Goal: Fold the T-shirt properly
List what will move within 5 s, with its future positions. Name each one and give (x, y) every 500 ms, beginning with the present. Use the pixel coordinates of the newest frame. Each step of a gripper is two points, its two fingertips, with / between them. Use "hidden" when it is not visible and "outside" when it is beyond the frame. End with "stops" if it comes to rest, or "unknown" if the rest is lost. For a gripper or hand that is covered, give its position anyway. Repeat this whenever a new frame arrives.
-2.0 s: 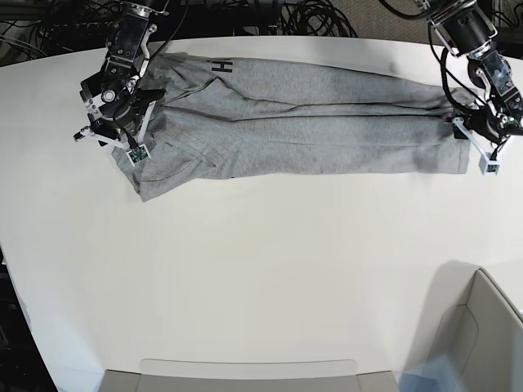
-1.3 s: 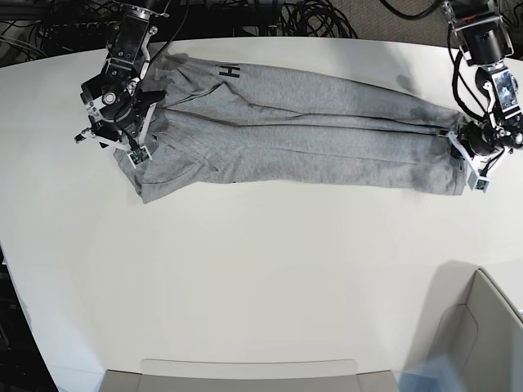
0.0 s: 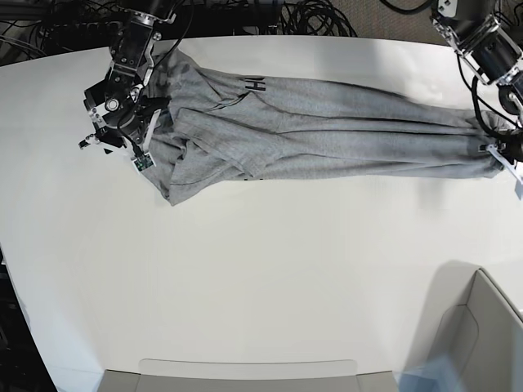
gray T-shirt: (293, 131) (277, 131) (271, 131) (258, 129) (253, 129) (249, 129) stops
robot's left gripper: (499, 149)/(496, 149) (464, 148)/(462, 147) (369, 146)/(366, 144) (307, 129)/(305, 126) (291, 123)/(283, 113) (280, 128)/(269, 115) (337, 142)/(321, 131) (328, 142)/(311, 132) (335, 137)/(319, 128) (328, 138)/(328, 138) (283, 107)/(283, 107)

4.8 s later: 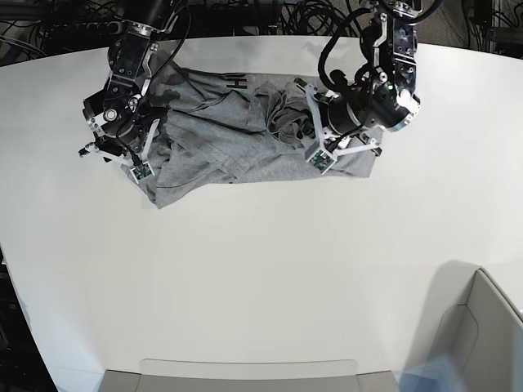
robot's left gripper: (308, 127)/(308, 127) (267, 86)/(267, 85) (280, 94)/(272, 79) (336, 150)/(324, 141) (307, 150)/(289, 141) (317, 149)/(298, 142) (301, 134)/(283, 125) (294, 132)/(293, 131) (268, 140)/(267, 139) (277, 148)/(262, 136) (306, 125)/(306, 125)
robot's right gripper: (142, 141)/(125, 149) (146, 144)/(130, 151) (146, 144)/(130, 151) (151, 147)/(134, 154) stops

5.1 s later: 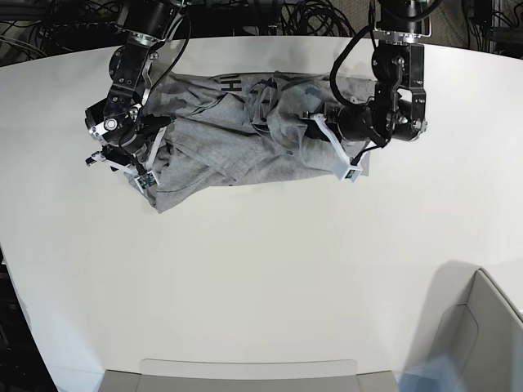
gray T-shirt: (246, 132) (243, 169) (256, 177) (256, 177) (258, 177) (262, 174) (266, 170) (256, 177) (254, 179) (255, 181) (262, 182)
robot's left gripper: (305, 126)/(305, 126) (321, 170)/(321, 170) (342, 181)/(342, 181) (338, 177)/(338, 178) (335, 174)/(335, 174) (332, 171)/(331, 171) (326, 164)/(326, 164) (322, 157)/(321, 157) (334, 188)/(328, 189) (392, 161)/(386, 162) (391, 152)/(386, 153)
robot's right gripper: (151, 149)/(135, 157) (132, 170)/(114, 175) (157, 144)/(140, 147) (162, 154)/(147, 156) (198, 162)/(185, 162) (237, 165)/(225, 166) (242, 167)/(239, 167) (203, 189)/(200, 190) (193, 201)/(189, 202) (231, 207)/(227, 210) (255, 197)/(253, 201)

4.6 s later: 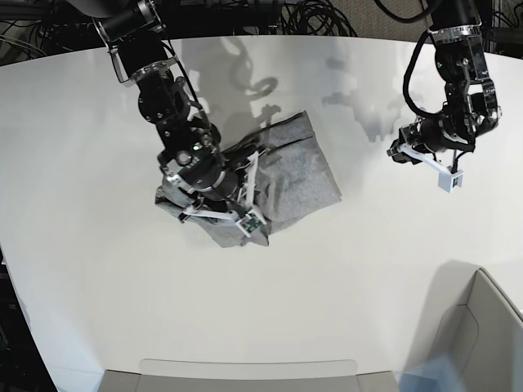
gray T-shirt: (255, 181) (264, 183) (274, 184) (271, 182) (271, 181) (271, 179) (271, 179) (271, 179) (271, 179) (273, 179) (277, 179)
robot's left gripper: (391, 156)/(386, 157) (391, 152)/(386, 153) (390, 151)/(384, 153) (390, 152)/(384, 153) (384, 151)/(379, 152) (376, 151)/(371, 152) (377, 156)/(371, 157) (376, 150)/(370, 151) (376, 149)/(371, 150) (376, 150)/(370, 151) (357, 151)/(351, 151)
robot's right gripper: (242, 199)/(238, 202) (256, 192)/(254, 196) (293, 174)/(291, 201) (295, 154)/(296, 182) (320, 141)/(322, 169) (243, 182)/(231, 209) (231, 153)/(219, 178) (242, 181)/(241, 184) (300, 204)/(300, 207) (339, 195)/(327, 231) (283, 190)/(268, 219)

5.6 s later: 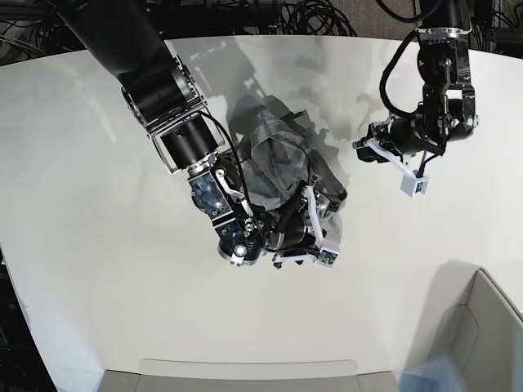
gray T-shirt: (281, 181) (279, 184) (279, 184) (279, 184) (277, 187) (277, 189) (277, 189) (279, 190) (281, 191) (278, 189) (266, 181)
robot's left gripper: (359, 152)/(353, 152) (335, 167)/(328, 166) (305, 142)/(294, 138) (304, 131)/(291, 128) (307, 130)/(295, 129) (302, 160)/(290, 157) (278, 166)/(268, 164) (299, 173)/(288, 171) (266, 131)/(264, 130) (308, 152)/(305, 152) (325, 194)/(322, 194)
robot's right gripper: (327, 205)/(314, 230) (240, 222)/(221, 244) (185, 166)/(165, 185) (187, 163)/(167, 182) (187, 163)/(167, 182) (187, 164)/(166, 183) (180, 156)/(160, 175) (228, 196)/(219, 211) (252, 233)/(252, 234) (243, 197)/(242, 198) (223, 187)/(222, 188)

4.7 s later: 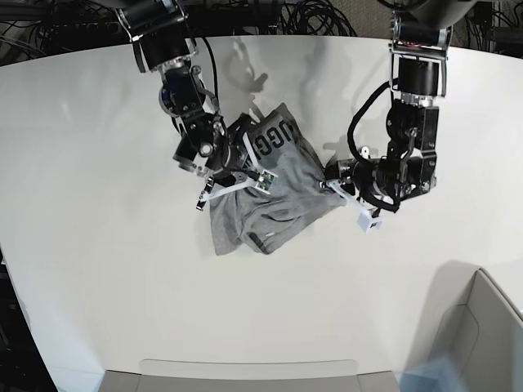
gray T-shirt: (270, 183) (264, 180) (266, 181) (281, 195) (286, 202) (321, 206) (364, 211) (390, 214) stops
robot's left gripper: (325, 174)/(323, 174) (301, 196)/(299, 196) (260, 137)/(258, 136) (259, 160)/(257, 160) (280, 173)/(278, 173) (384, 185)/(382, 185) (416, 199)/(415, 199) (436, 135)/(436, 135) (430, 52)/(429, 52) (402, 4)/(401, 4) outside
robot's right gripper: (233, 173)/(233, 174) (198, 194)/(197, 195) (178, 188)/(177, 189) (129, 184)/(128, 185) (125, 159)/(124, 160) (137, 159)/(136, 159) (135, 181)/(133, 181) (156, 115)/(155, 115) (185, 26)/(184, 27) outside outside

